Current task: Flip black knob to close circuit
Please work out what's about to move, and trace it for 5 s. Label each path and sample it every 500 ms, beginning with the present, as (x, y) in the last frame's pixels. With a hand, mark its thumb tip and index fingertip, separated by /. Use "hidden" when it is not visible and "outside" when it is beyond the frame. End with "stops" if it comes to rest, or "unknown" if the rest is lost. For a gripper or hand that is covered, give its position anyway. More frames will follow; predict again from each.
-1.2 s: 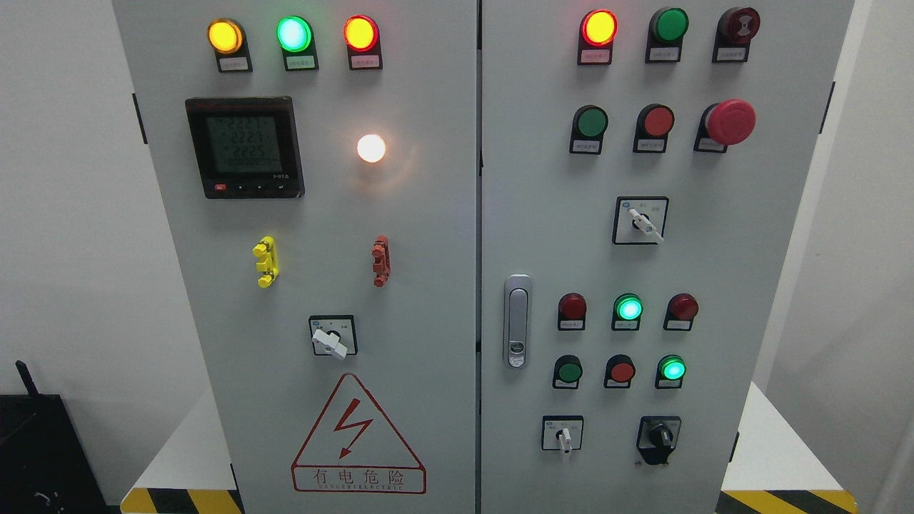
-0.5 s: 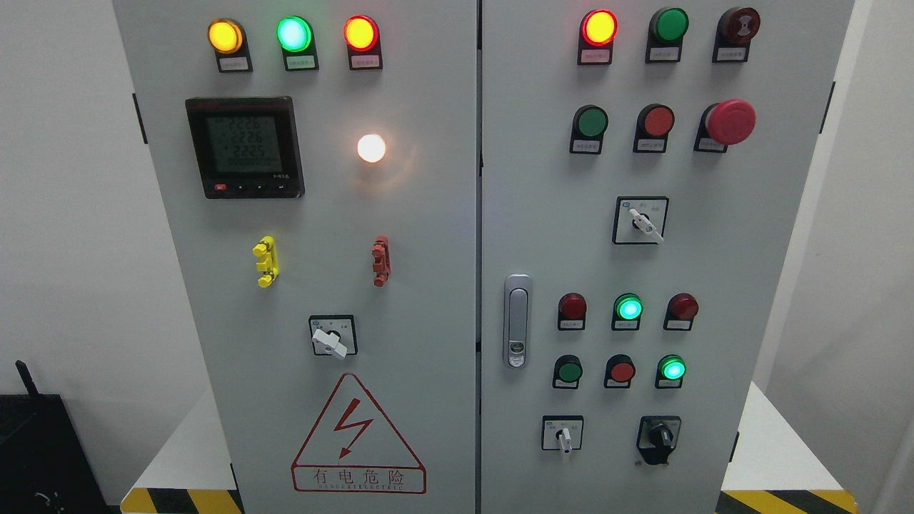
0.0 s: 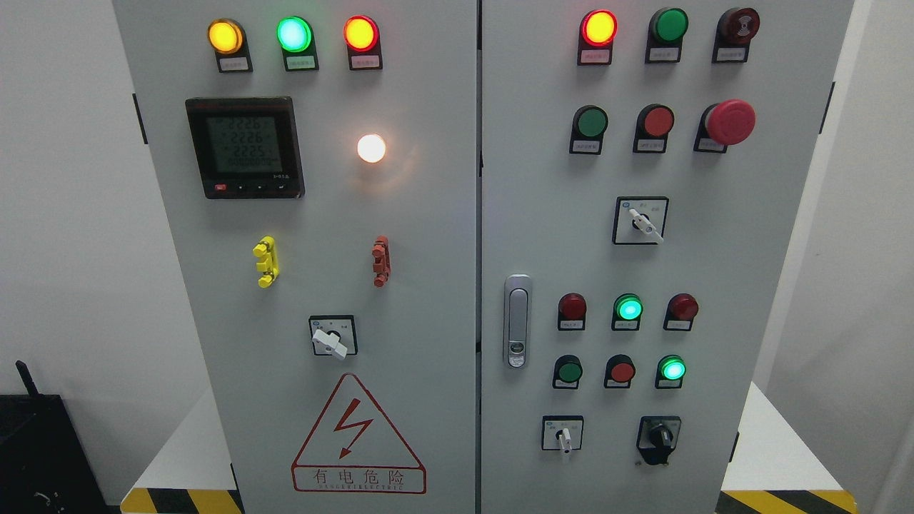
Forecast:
grey robot hand: outside outside outside outside outside outside outside (618, 508)/(690, 493) (622, 492)/(687, 469) (631, 480)/(695, 458) (641, 475)/(706, 455)

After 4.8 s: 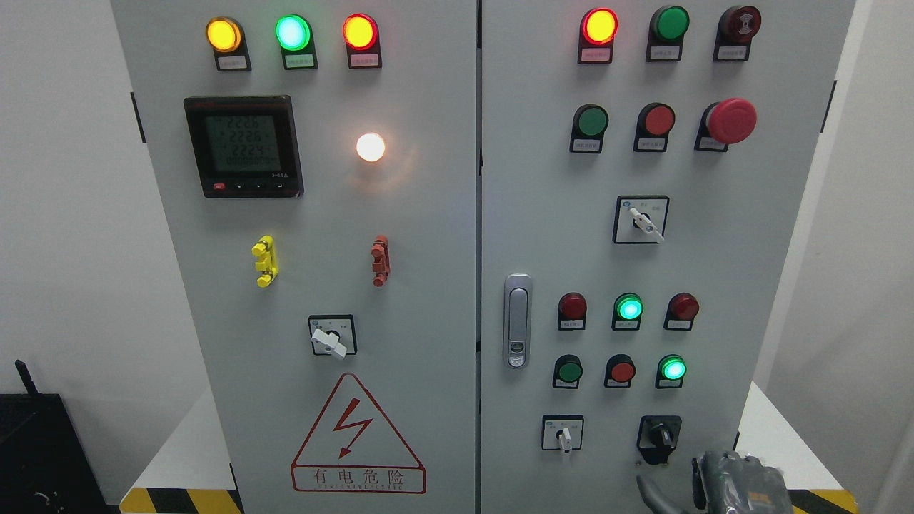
grey robot hand: (640, 477)/(704, 457) (644, 470)/(710, 451) (649, 464)/(715, 446) (654, 459)/(720, 443) (660, 458)/(725, 443) (664, 458)/(729, 443) (660, 460)/(725, 446) (656, 470)/(715, 463) (664, 494)/(706, 493) outside outside

